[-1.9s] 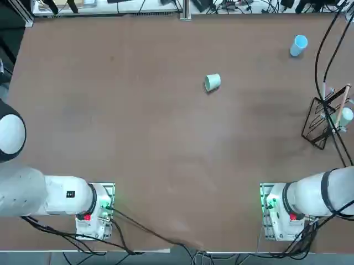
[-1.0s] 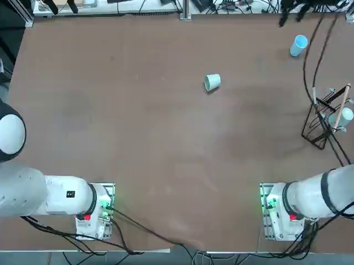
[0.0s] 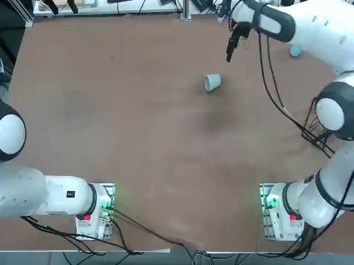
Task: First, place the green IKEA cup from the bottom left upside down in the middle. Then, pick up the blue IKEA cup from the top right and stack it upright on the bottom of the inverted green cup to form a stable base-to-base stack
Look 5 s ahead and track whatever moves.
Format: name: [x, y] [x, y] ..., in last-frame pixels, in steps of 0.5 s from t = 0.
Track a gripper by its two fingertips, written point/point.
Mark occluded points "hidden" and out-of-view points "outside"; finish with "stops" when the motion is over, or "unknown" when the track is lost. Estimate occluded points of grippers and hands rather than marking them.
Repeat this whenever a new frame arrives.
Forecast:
green cup: [212, 82] [212, 82] [212, 82] [212, 82] [212, 82] [212, 82] [212, 82] [212, 82] [214, 79] [223, 70] [242, 63]
right gripper: [228, 61]/[235, 49] [223, 69]/[225, 56] [219, 77]/[216, 63] [219, 80]/[215, 66] [219, 83]/[214, 69] [218, 86]/[213, 73] [218, 87]/[213, 75] [218, 87]/[213, 75] [219, 85]/[214, 72] [229, 75]/[224, 62] [247, 69]/[244, 56]

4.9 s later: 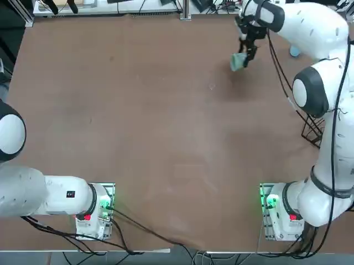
green cup: [238, 61] [252, 69] [265, 76] [267, 84] [265, 90] stops
right gripper: [244, 67]/[240, 54] [256, 74]/[255, 62] [267, 82]/[270, 70] [267, 89]/[274, 78] [265, 95]/[273, 84] [266, 91]/[274, 80] [270, 72]/[274, 62] [275, 54]/[273, 44] [283, 41]/[284, 33] [295, 36]/[305, 29] [294, 44]/[304, 36]

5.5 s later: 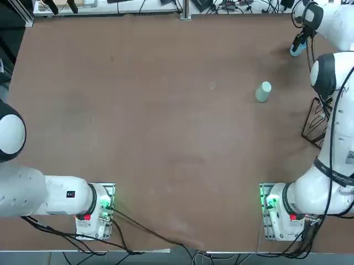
blue cup: [299, 45] [300, 45] [299, 44] [299, 37] [295, 39] [287, 48] [280, 57] [273, 68] [272, 77] [275, 79] [273, 81]
right gripper: [294, 51]/[304, 44] [295, 51]/[303, 45] [295, 49]/[303, 42] [294, 39]/[302, 33] [290, 39]/[297, 33] [281, 48]/[289, 42] [273, 57]/[281, 51] [266, 68]/[275, 62] [264, 77]/[274, 71] [268, 78]/[277, 72] [267, 81]/[276, 75]

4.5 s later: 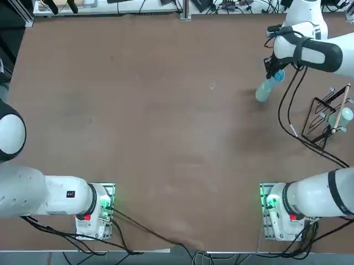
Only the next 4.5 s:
right gripper: [268, 78]/[277, 72] [267, 81]/[276, 75] [266, 81]/[275, 75] [265, 81]/[275, 75] [265, 81]/[274, 75] [262, 82]/[273, 78] [258, 82]/[273, 79] [263, 70]/[278, 66] [269, 54]/[286, 51] [275, 38]/[293, 35]

